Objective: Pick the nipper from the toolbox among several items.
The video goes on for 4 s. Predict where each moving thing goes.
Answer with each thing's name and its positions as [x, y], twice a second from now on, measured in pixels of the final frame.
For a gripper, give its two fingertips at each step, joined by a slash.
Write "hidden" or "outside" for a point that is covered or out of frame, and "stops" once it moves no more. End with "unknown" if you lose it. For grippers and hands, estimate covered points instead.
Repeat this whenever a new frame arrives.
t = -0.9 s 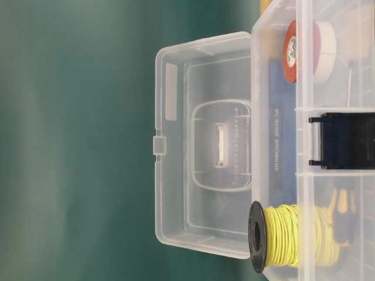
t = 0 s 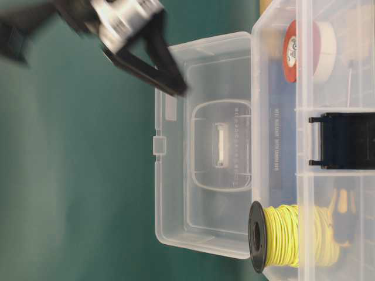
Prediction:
blue-handled long-nose pliers: hidden hidden hidden [277, 155] [215, 129] [285, 116] hidden hidden hidden
black robot gripper: [182, 95]/[187, 90] [253, 120]/[255, 114] [324, 145]/[322, 139] [275, 136]/[275, 130] [210, 113]/[216, 106] [290, 101]/[297, 92] [374, 92]/[374, 81] [335, 82]/[337, 61] [178, 40]/[190, 12]

